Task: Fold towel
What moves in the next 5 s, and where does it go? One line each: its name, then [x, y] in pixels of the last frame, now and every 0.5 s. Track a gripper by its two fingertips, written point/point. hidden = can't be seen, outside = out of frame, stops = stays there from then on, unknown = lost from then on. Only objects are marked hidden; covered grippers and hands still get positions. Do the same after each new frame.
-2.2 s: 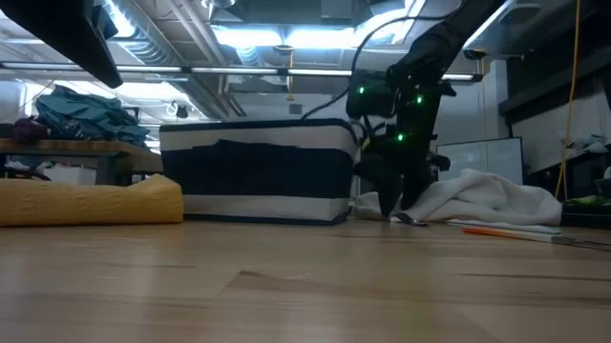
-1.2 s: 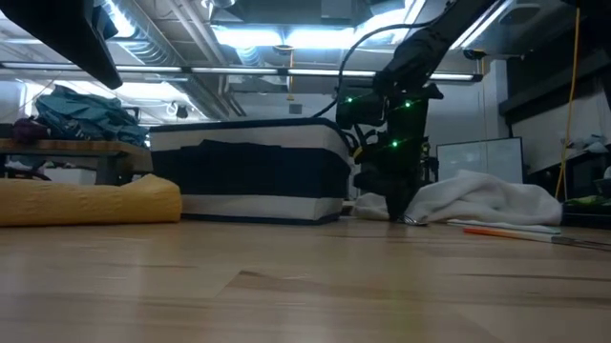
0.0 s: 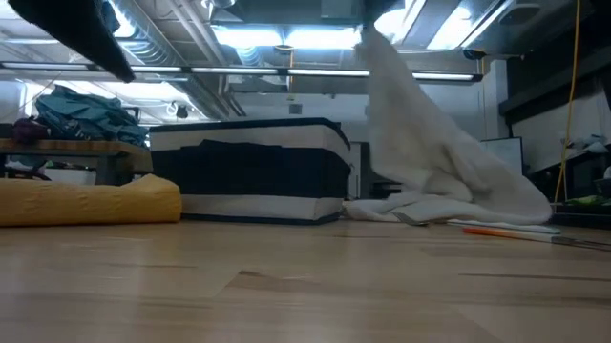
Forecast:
white towel: [435, 158] [434, 144] [432, 137] [428, 130] [426, 124] [420, 118] [417, 116] [415, 117] [412, 118] stops
metal fork: [410, 219] [406, 219] [406, 219] [406, 219] [400, 219] stops
left gripper: [127, 81]/[134, 77] [212, 31]/[216, 26] outside [322, 34]/[310, 30] outside outside [358, 8]/[353, 11] [362, 54]/[352, 56] [356, 80]/[348, 82] [357, 106]/[351, 106] [358, 120]/[354, 119]

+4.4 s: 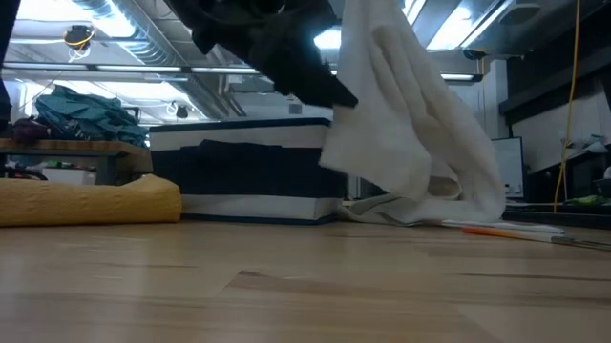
white towel: [409, 118] [408, 120] [403, 120] [377, 111] [352, 98] [324, 75] [296, 52] [210, 57] [248, 71] [224, 71] [200, 71]
left gripper: [357, 103]/[350, 103] [358, 117]/[353, 116] [358, 129]/[355, 127] outside outside outside outside outside outside outside outside

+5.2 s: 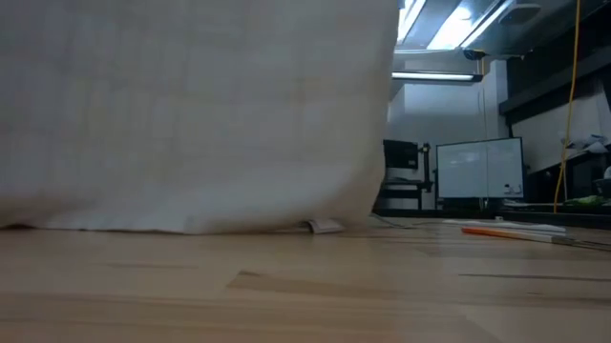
white towel: [191, 71] [212, 77] [236, 90] [265, 112] [294, 134] [297, 147] [282, 154] [261, 163] [243, 167] stops

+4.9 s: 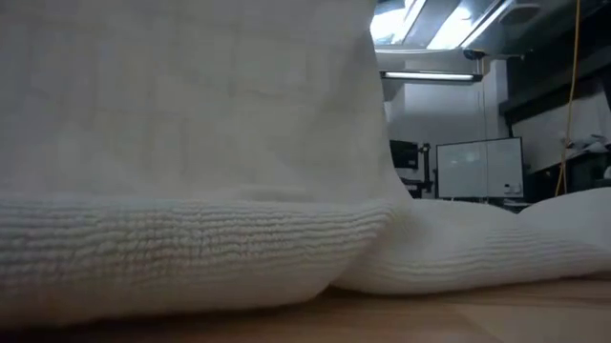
white towel: [243, 167] [248, 163] [267, 157] [287, 154] [297, 155] [298, 158] [297, 163] [293, 182] [291, 201] [291, 216] [291, 230]
right gripper: outside outside outside outside outside outside [596, 93]/[586, 88] [519, 91]/[509, 89] [463, 98]/[453, 98] [454, 112]/[444, 112] [445, 126]/[436, 126]

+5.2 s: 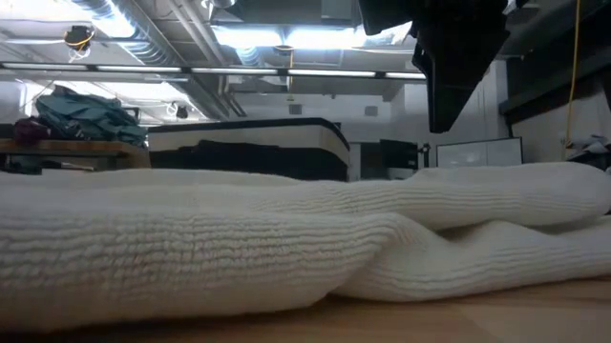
white towel: [291, 236] [291, 236] [291, 236] [291, 236] [290, 237] [284, 238] [220, 232] [181, 229] [187, 235] [191, 238] [191, 238]
left gripper: outside outside outside outside outside outside outside [119, 205]/[153, 195] [137, 92]/[156, 86] [148, 25]/[158, 21] outside
right gripper: [442, 131]/[432, 131] [415, 126]/[408, 124] [395, 122]/[387, 116] [406, 139]/[393, 127] [432, 196]/[413, 190] [414, 221]/[390, 214] [360, 212]/[345, 210] [353, 210]/[339, 208] [361, 121]/[345, 112] [366, 68]/[349, 55] outside

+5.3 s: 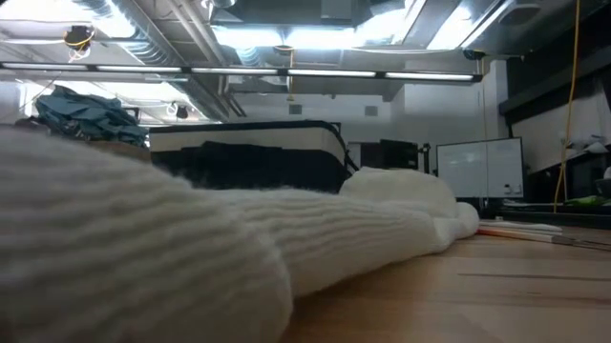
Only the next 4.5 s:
white towel: [191, 238] [191, 238] [191, 238] [194, 243] [201, 251] [203, 218] [204, 186] [210, 166] [223, 163] [236, 161]
right gripper: outside outside outside [301, 256]/[223, 212] [339, 341]/[239, 291] outside outside outside outside outside

